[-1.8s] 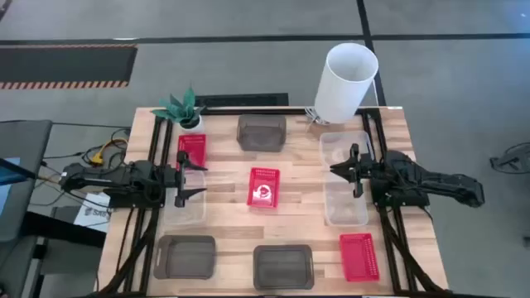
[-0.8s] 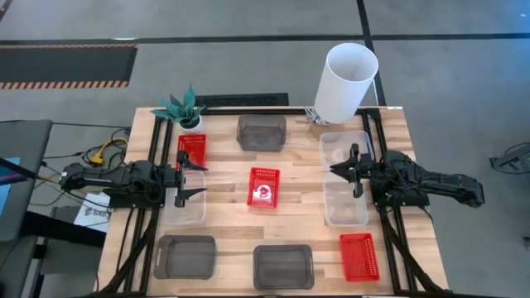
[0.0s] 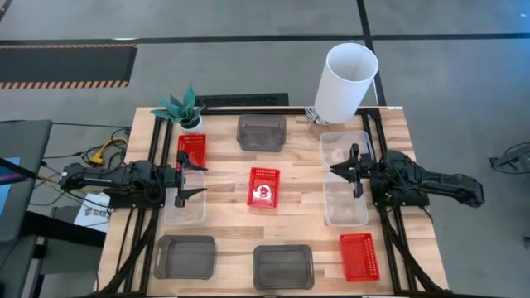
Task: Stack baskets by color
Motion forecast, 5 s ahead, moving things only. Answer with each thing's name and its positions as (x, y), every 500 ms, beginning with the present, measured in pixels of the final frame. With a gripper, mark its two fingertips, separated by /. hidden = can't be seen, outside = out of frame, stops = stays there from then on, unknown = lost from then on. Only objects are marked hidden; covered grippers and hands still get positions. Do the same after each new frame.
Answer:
clear plastic container: (185, 197) (185, 197) (185, 197) (185, 197) (185, 197) (185, 197) (185, 197) (185, 197) (184, 199) (193, 201) (221, 198)
robot's left gripper: (208, 171)/(207, 189) (208, 171)/(207, 189) (209, 171)/(207, 185) (208, 165)/(208, 179) (205, 165)/(204, 180) (195, 169)/(198, 179) (198, 163)/(199, 174) (201, 167)/(201, 178) (201, 174)/(200, 180) (206, 174)/(206, 174) (232, 166)/(232, 166)
robot's right gripper: (330, 171)/(330, 167) (330, 171)/(330, 167) (330, 169)/(330, 165) (331, 169)/(331, 165) (333, 171)/(332, 166) (318, 176)/(317, 164) (305, 188)/(303, 176) (305, 192)/(302, 181) stops

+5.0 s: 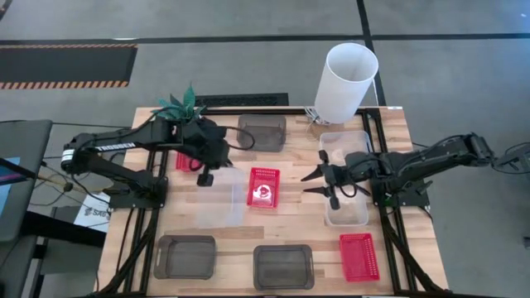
clear plastic container: (221, 198) (227, 209) (227, 220) (226, 214) (221, 197) (207, 186) (195, 189) (194, 200) (196, 204) stops
robot's left gripper: (232, 166)/(232, 166) (243, 180)/(243, 180) (252, 193)/(252, 193) (247, 193)/(247, 193) (242, 164)/(242, 164) (234, 166)/(234, 166) (229, 188)/(229, 188) (225, 199)/(225, 199) (233, 189)/(225, 197) (200, 180)/(203, 191) (192, 185)/(196, 195)
robot's right gripper: (303, 192)/(301, 181) (279, 209)/(273, 198) (265, 219)/(255, 212) (258, 222)/(250, 217) (299, 199)/(296, 193) (315, 194)/(315, 192) (313, 191)/(313, 191) (308, 182)/(308, 181) stops

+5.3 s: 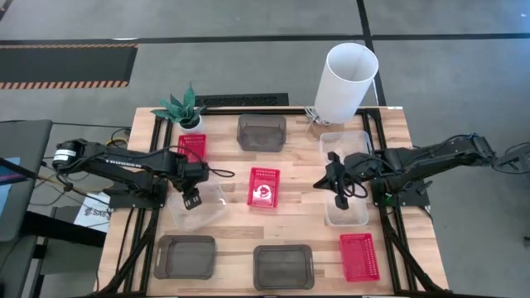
clear plastic container: (198, 205) (234, 194) (270, 182) (307, 188) (337, 197) (337, 199) (338, 201) (337, 203) (336, 204) (333, 205) (330, 205)
clear plastic container: (345, 199) (345, 199) (345, 199) (345, 199) (345, 201) (346, 204) (346, 207) (345, 209) (342, 207) (338, 206) (333, 204)
robot's left gripper: (194, 191)/(195, 196) (213, 178)/(213, 178) (267, 161)/(267, 161) (319, 173)/(319, 173) (342, 189)/(342, 189) (344, 191)/(344, 191) (341, 203)/(341, 203) (341, 189)/(341, 189) (340, 196)/(340, 196) (335, 196)/(335, 196) (336, 196)/(334, 196)
robot's right gripper: (314, 188)/(314, 187) (323, 195)/(323, 195) (332, 194)/(332, 193) (348, 162)/(348, 162) (356, 149)/(356, 148) stops

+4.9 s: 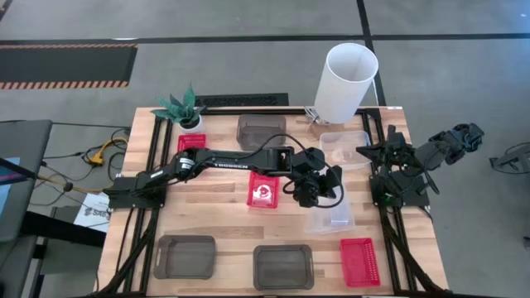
robot's left gripper: (335, 197)/(335, 197) (340, 189)/(334, 191) (305, 163)/(299, 169) (254, 156)/(253, 158) (228, 167)/(228, 167) (222, 177)/(222, 177) stops
robot's right gripper: (356, 151)/(356, 150) (356, 151)/(356, 151) (347, 176)/(347, 176) (332, 184)/(332, 183) (332, 187)/(339, 182) (329, 189)/(343, 182) (340, 195)/(354, 189) (346, 196)/(360, 190) (352, 193)/(353, 193) (348, 197)/(348, 197) (356, 201)/(356, 201)

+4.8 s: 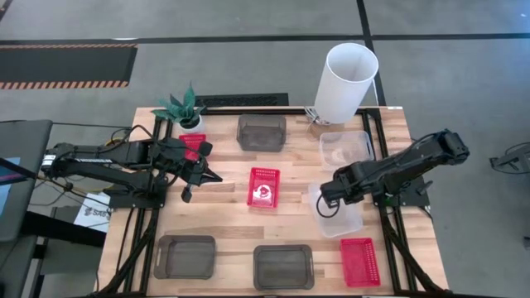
clear plastic container: (335, 208) (340, 208) (344, 209) (344, 209) (344, 209) (344, 209) (344, 209) (344, 209) (348, 221) (349, 223) (347, 212)
clear plastic container: (335, 209) (340, 209) (344, 209) (344, 209) (344, 209) (344, 209) (344, 209) (344, 209) (348, 221) (349, 224) (347, 213)
clear plastic container: (346, 150) (346, 150) (346, 150) (346, 150) (346, 150) (344, 148) (341, 145) (335, 160) (345, 163) (333, 189) (333, 194)
red plastic basket: (360, 262) (360, 262) (360, 262) (360, 262) (360, 262) (360, 262) (360, 262) (360, 262) (365, 271) stops
robot's left gripper: (222, 180)/(222, 180) (222, 181)/(222, 181) (221, 182)/(221, 182) (221, 182)/(221, 182) (221, 182)/(221, 182) (220, 183)/(220, 183) (220, 183)/(220, 183) (223, 182)/(223, 182) (232, 182)/(232, 182) stops
robot's right gripper: (352, 198)/(352, 198) (361, 200)/(366, 199) (352, 188)/(367, 185) (321, 157)/(334, 152) (318, 159)/(330, 155) (322, 164)/(323, 163) (320, 165)/(320, 165) (319, 182)/(319, 182) (324, 190)/(325, 190) (314, 219)/(314, 219) (316, 241)/(316, 241)

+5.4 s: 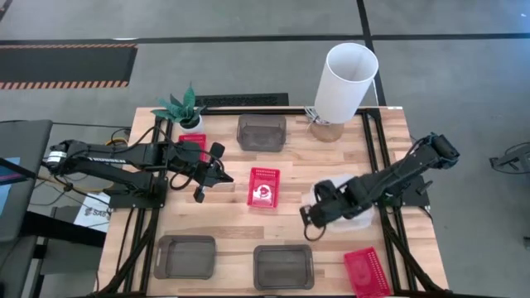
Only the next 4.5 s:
clear plastic container: (345, 203) (343, 195) (343, 195) (343, 195) (340, 194) (337, 194) (334, 193) (333, 193) (333, 193) (338, 195)
clear plastic container: (345, 204) (343, 196) (343, 195) (343, 195) (340, 195) (337, 194) (334, 194) (333, 194) (333, 194) (338, 196)
clear plastic container: (333, 198) (335, 190) (335, 190) (335, 190) (329, 184) (321, 177) (313, 169) (317, 172) (338, 180) (340, 190)
robot's right gripper: (316, 213)/(316, 213) (310, 203)/(314, 203) (316, 191)/(325, 186) (336, 171)/(338, 160) (336, 175)/(337, 165) (332, 173)/(333, 166) (324, 160)/(324, 160) (336, 169)/(336, 169) (357, 181)/(357, 181) (361, 190)/(361, 190)

